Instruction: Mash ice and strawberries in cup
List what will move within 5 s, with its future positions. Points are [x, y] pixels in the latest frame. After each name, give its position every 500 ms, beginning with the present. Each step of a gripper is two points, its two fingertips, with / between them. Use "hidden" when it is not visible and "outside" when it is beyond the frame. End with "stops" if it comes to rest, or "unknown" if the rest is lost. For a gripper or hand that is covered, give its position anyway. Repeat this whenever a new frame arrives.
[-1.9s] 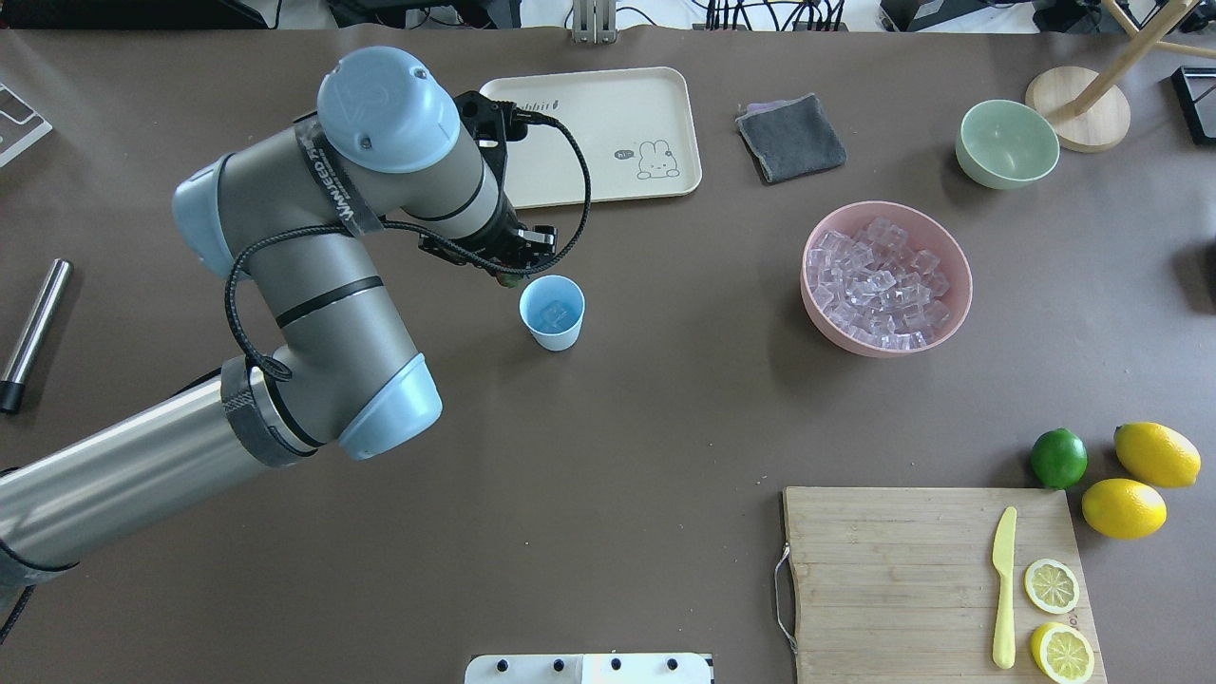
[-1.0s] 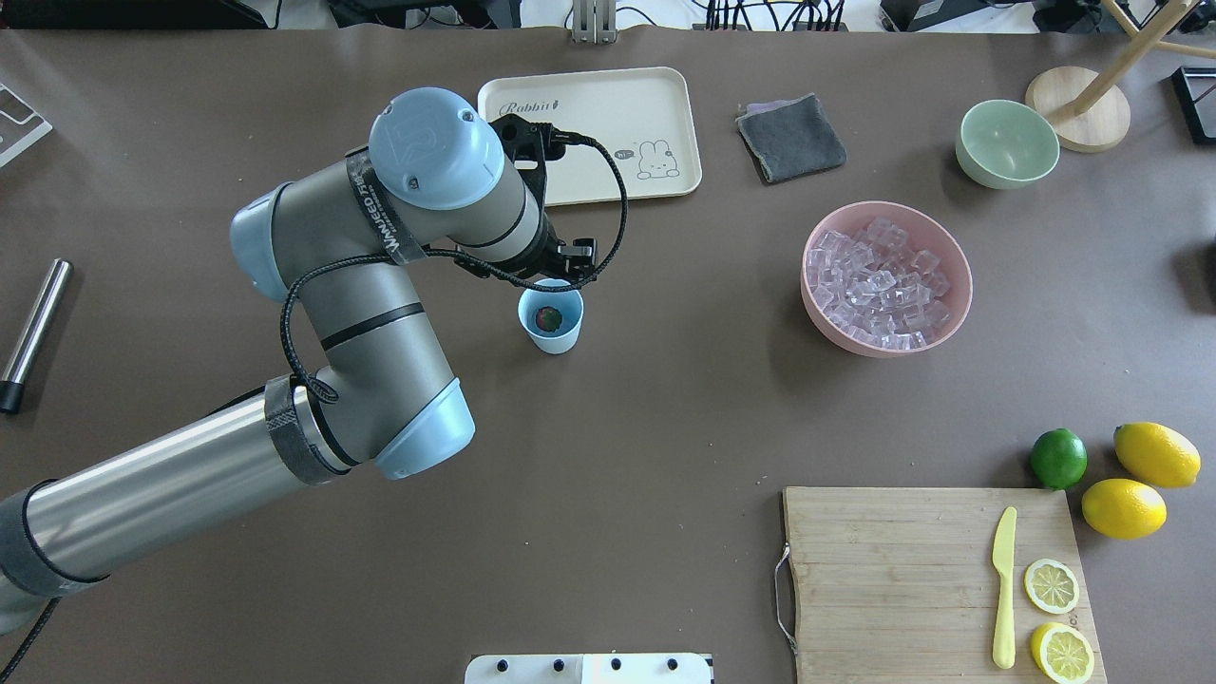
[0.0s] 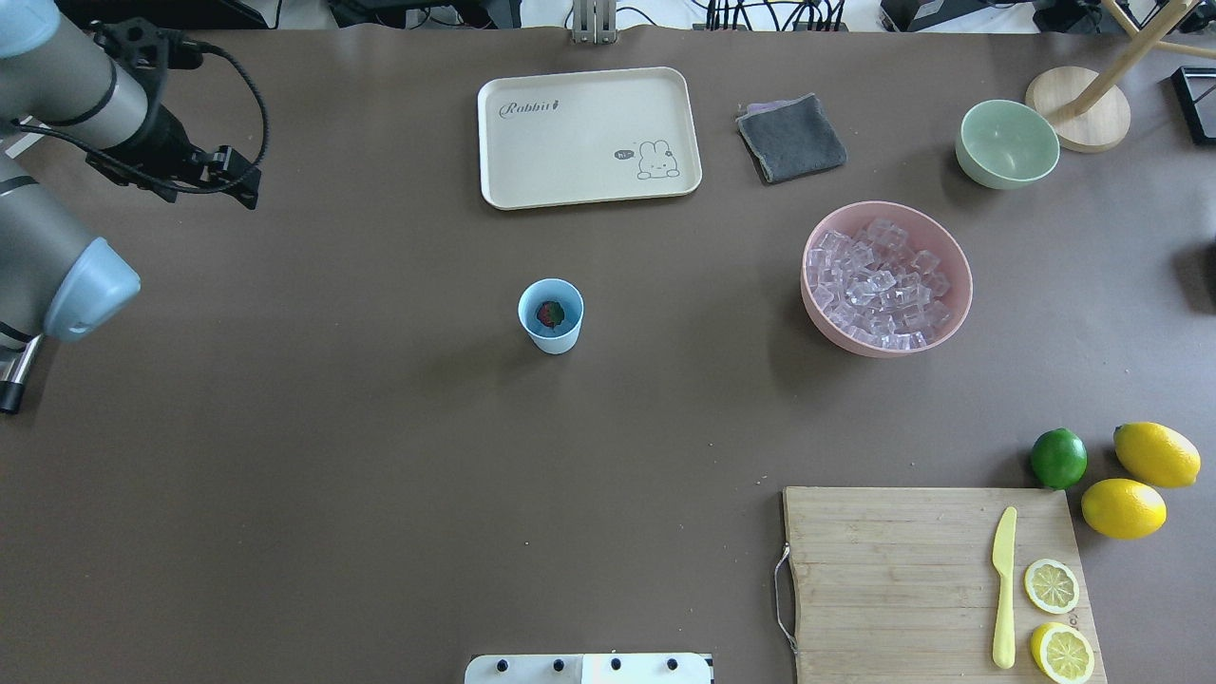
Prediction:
steel muddler with black tip: [34, 336] [34, 336] [34, 336] [34, 336] [34, 336] [36, 336] [46, 325] [90, 192] [187, 136] [290, 88] [465, 127]
robot's left gripper: [176, 196]/[250, 204] [31, 217]/[99, 228] [14, 247]/[78, 257] [1, 274]/[61, 283] [16, 295]/[71, 303] [36, 302]/[64, 306] [55, 288]/[74, 293] [100, 155]/[119, 162] [100, 6]/[123, 13] [287, 49]/[310, 55] [456, 87]/[482, 92]

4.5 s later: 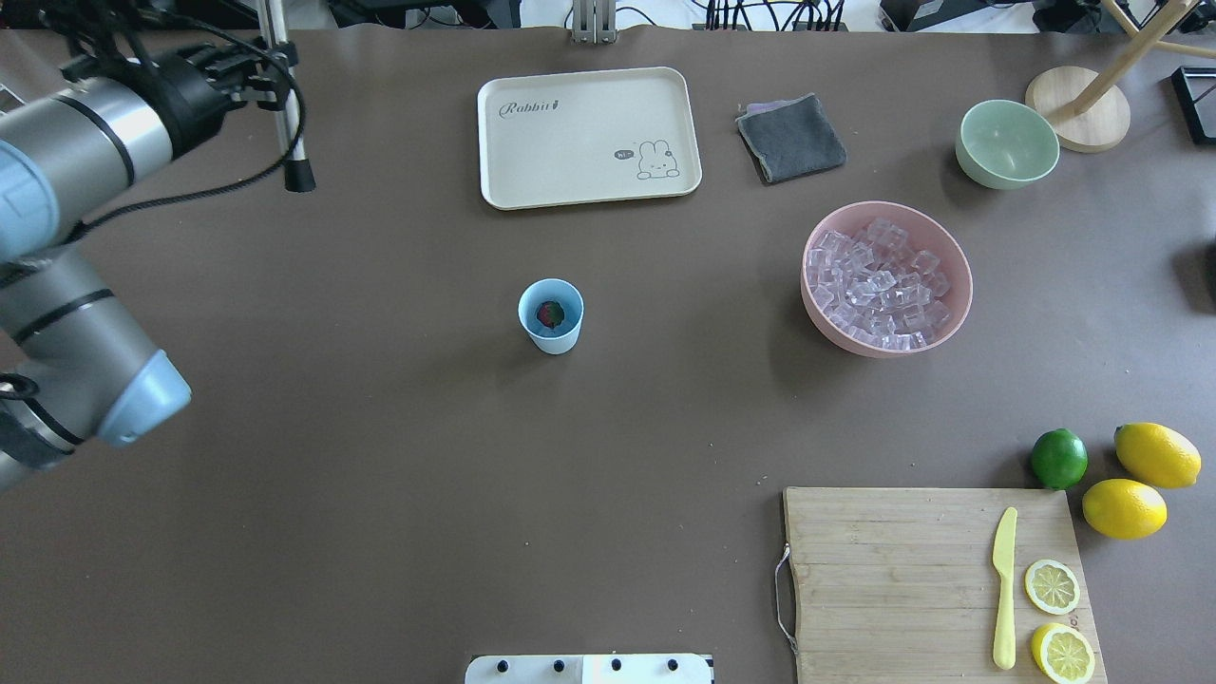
steel muddler with black tip: [285, 87] [463, 126] [524, 184] [540, 236] [540, 242] [541, 226] [536, 211] [543, 228] [533, 191] [439, 153] [305, 186]
robot's left gripper: [279, 47]/[302, 52] [454, 85]/[480, 90] [519, 166]/[544, 170] [524, 204]/[549, 207] [525, 215]/[548, 218] [525, 185]/[549, 188] [522, 179]/[547, 182] [527, 208]/[551, 211] [526, 154]/[551, 157] [430, 110]/[452, 111] [285, 145]/[306, 144]

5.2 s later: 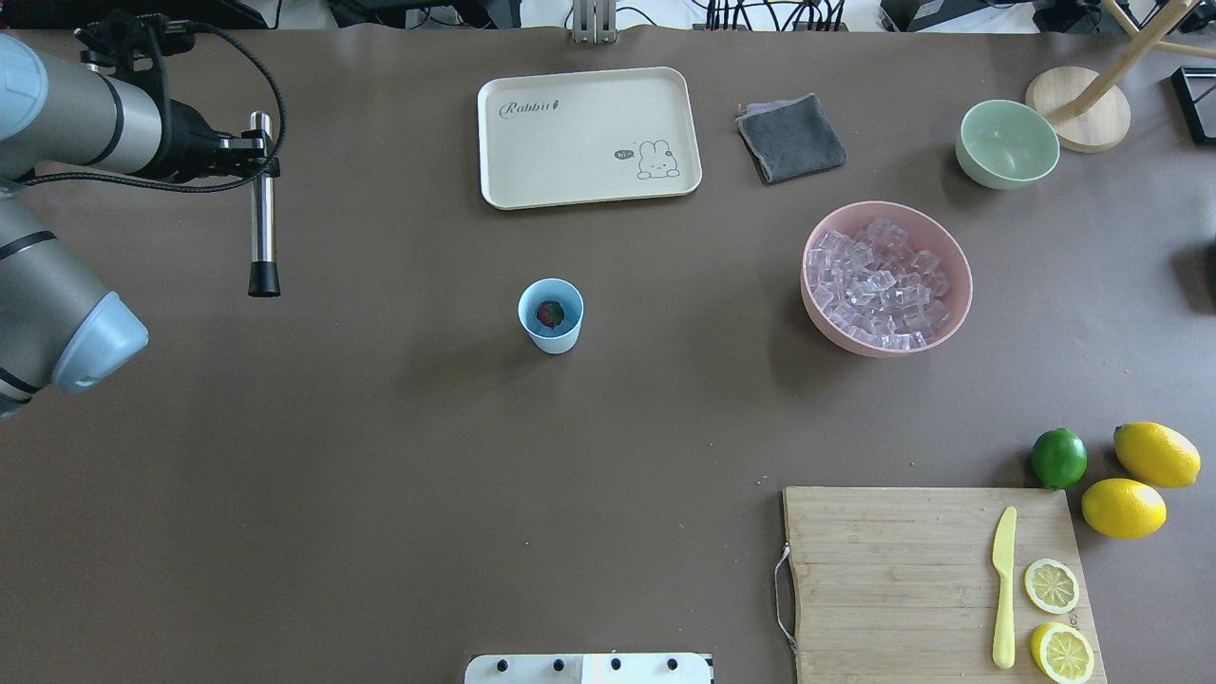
steel muddler with black tip: [262, 203] [150, 278] [47, 347] [27, 360] stops
robot's left gripper: [250, 176]/[271, 174] [136, 265]/[157, 266] [52, 311]/[73, 314] [23, 324]/[48, 327] outside/[54, 295] outside/[27, 184] outside outside outside outside outside

